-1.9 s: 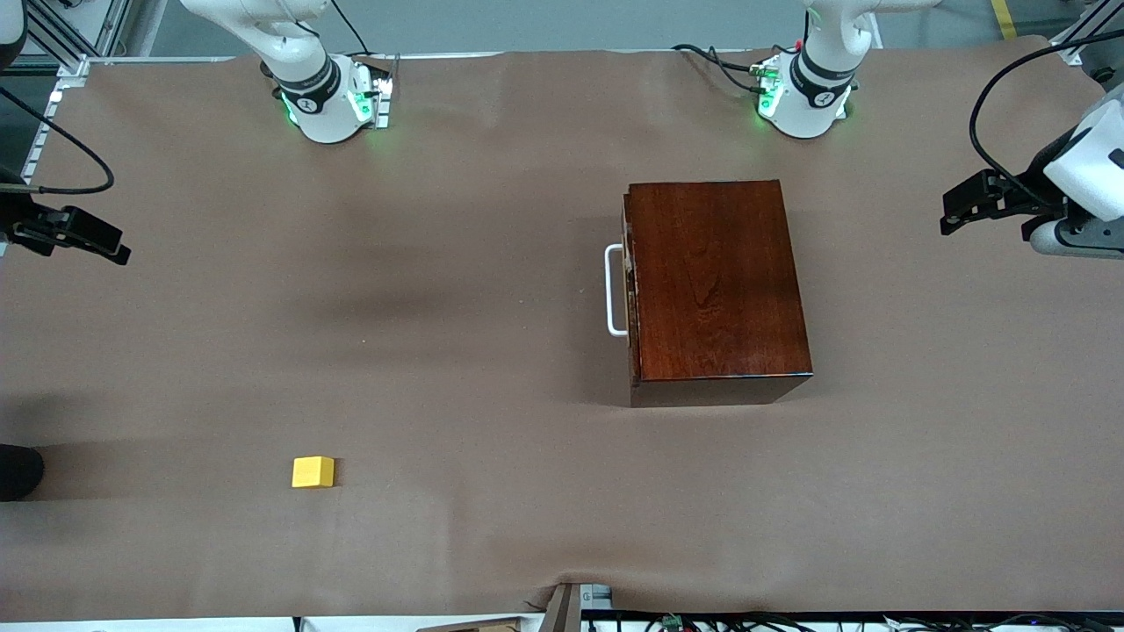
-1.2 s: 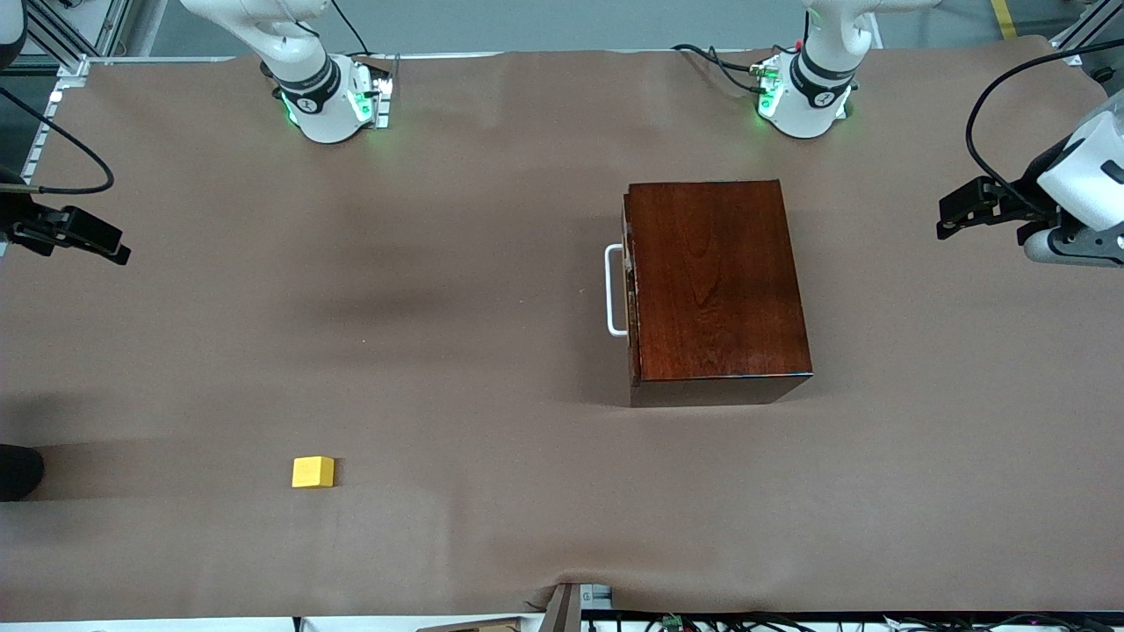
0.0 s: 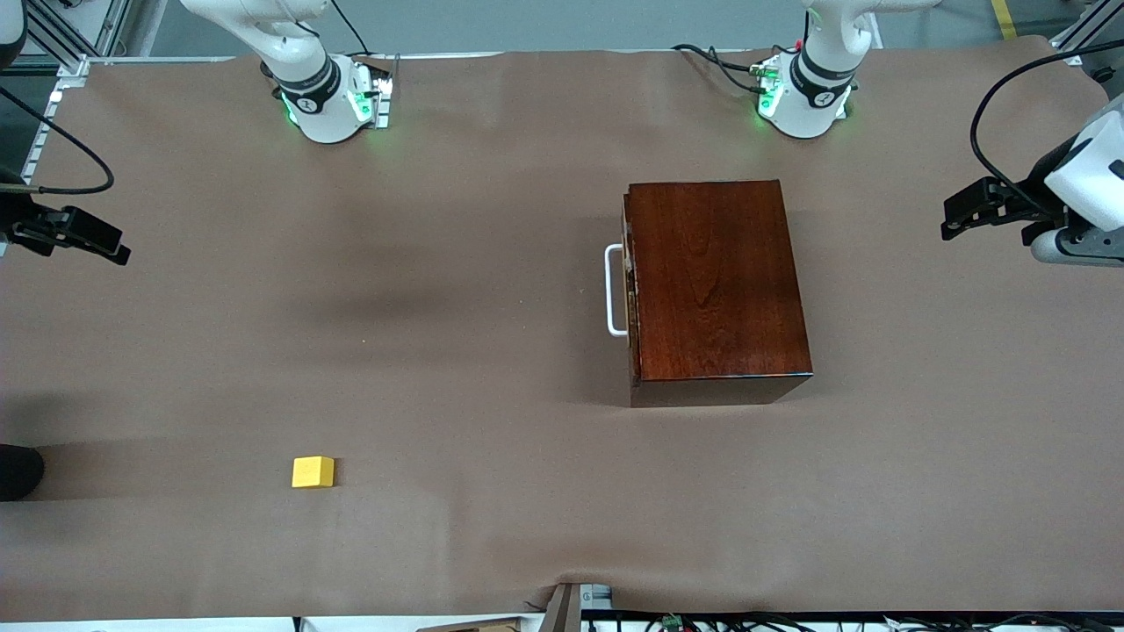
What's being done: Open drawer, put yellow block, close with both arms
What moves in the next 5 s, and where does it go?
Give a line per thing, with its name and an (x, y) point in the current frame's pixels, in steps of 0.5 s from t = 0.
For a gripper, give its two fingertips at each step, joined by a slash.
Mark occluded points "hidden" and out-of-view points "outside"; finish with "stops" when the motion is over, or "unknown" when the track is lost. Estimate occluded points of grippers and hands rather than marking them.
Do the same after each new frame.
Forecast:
robot's left gripper: (946, 234)/(1020, 239) (941, 238)/(1016, 241) (789, 259)/(858, 258) (621, 303)/(680, 304) (594, 295)/(652, 294) (569, 281)/(625, 276) (554, 288)/(605, 282) (555, 297)/(606, 290) (558, 309)/(607, 302) stops

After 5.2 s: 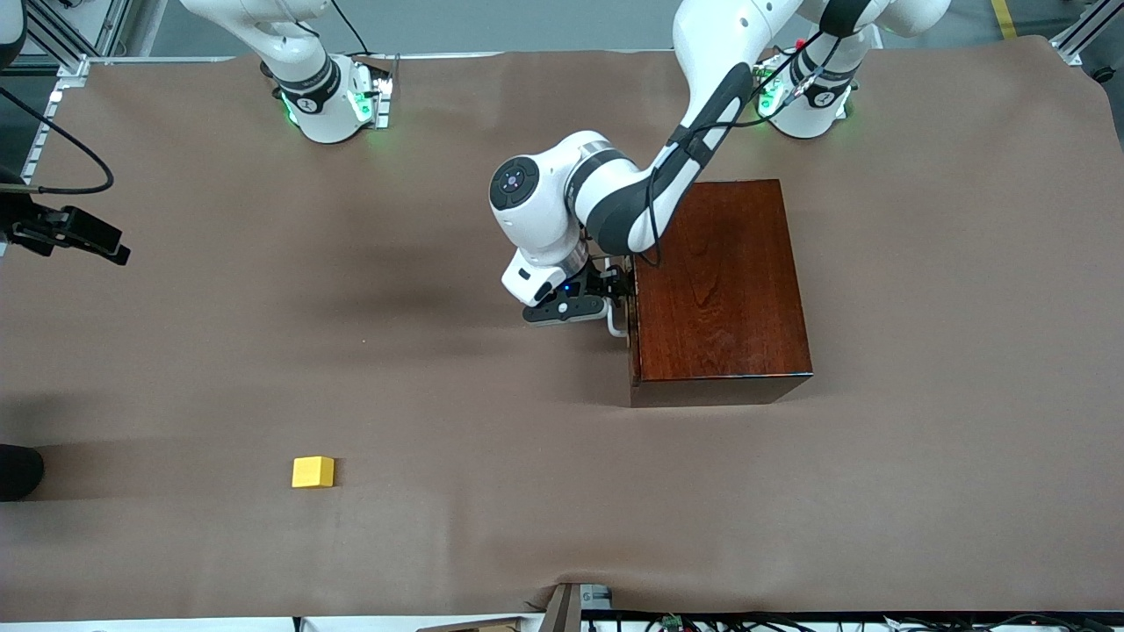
yellow block: (313, 472) (313, 472) (313, 472) (313, 472) (313, 472) (312, 472) (311, 472) (304, 466) (353, 389) (428, 306) hidden
wooden drawer with white handle: (694, 290) (688, 290) (660, 291) (621, 291) (595, 291) stops
robot's left gripper: (568, 309)/(616, 303) (555, 312)/(603, 301) (529, 314)/(577, 303) (488, 308)/(537, 302) (460, 300)/(510, 298) (445, 291)/(499, 291) (589, 398)/(644, 378) (821, 468)/(872, 441) (914, 382)/(976, 367) (929, 305)/(1003, 298) (938, 265)/(1012, 264)
robot's right gripper: (54, 249)/(123, 258) (84, 294)/(153, 300) (184, 374)/(244, 373) (262, 431)/(314, 431) (283, 449)/(331, 449) (285, 467)/(332, 468) (281, 472)/(324, 474) (287, 470)/(315, 470) (214, 376)/(251, 374) (404, 297)/(441, 298) (543, 298)/(577, 298)

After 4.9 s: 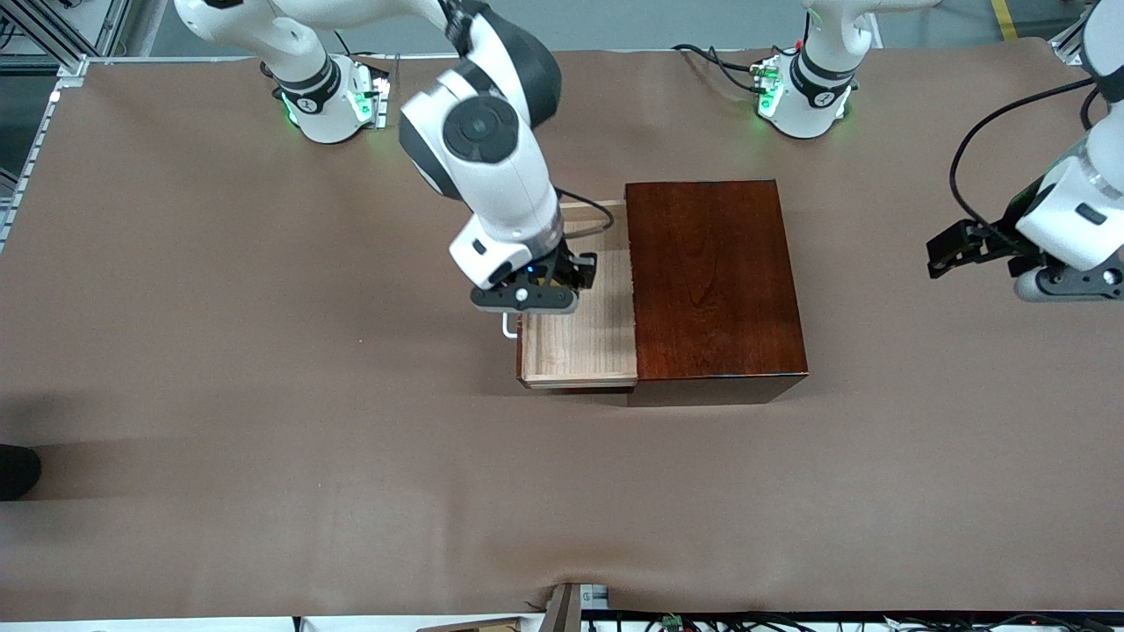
robot's left gripper: (934, 271)/(1008, 270) (955, 223)/(1032, 223) (961, 220)/(1039, 219) (952, 220)/(1029, 221) (943, 227)/(1019, 227) (784, 274)/(846, 257) (618, 303)/(667, 273) (522, 307)/(552, 267) (509, 333)/(510, 285) (501, 314)/(501, 268) (512, 308)/(515, 262)
robot's right gripper: (539, 292)/(573, 293) (550, 337)/(581, 339) (556, 333)/(585, 334) (551, 324)/(588, 325) (480, 318)/(536, 323) (260, 319)/(326, 316) (82, 295)/(154, 290) (44, 254)/(119, 249) stops

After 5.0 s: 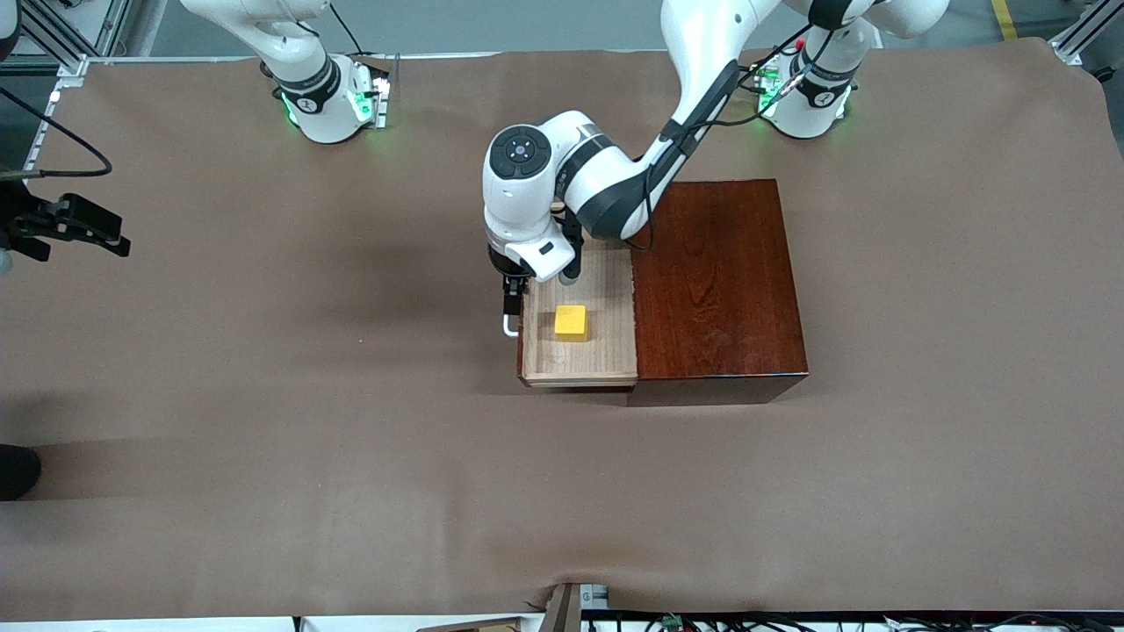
wooden drawer with white handle: (588, 293) (614, 294) (652, 293) (686, 291) stops
robot's left gripper: (512, 308)/(515, 262) (538, 313)/(539, 266) (575, 317)/(572, 269) (620, 331)/(613, 282) (625, 333)/(618, 284) (668, 356)/(670, 300) (840, 423)/(849, 361) (965, 376)/(993, 325) (972, 297)/(1025, 271) (942, 250)/(1016, 247) (930, 215)/(1006, 218)

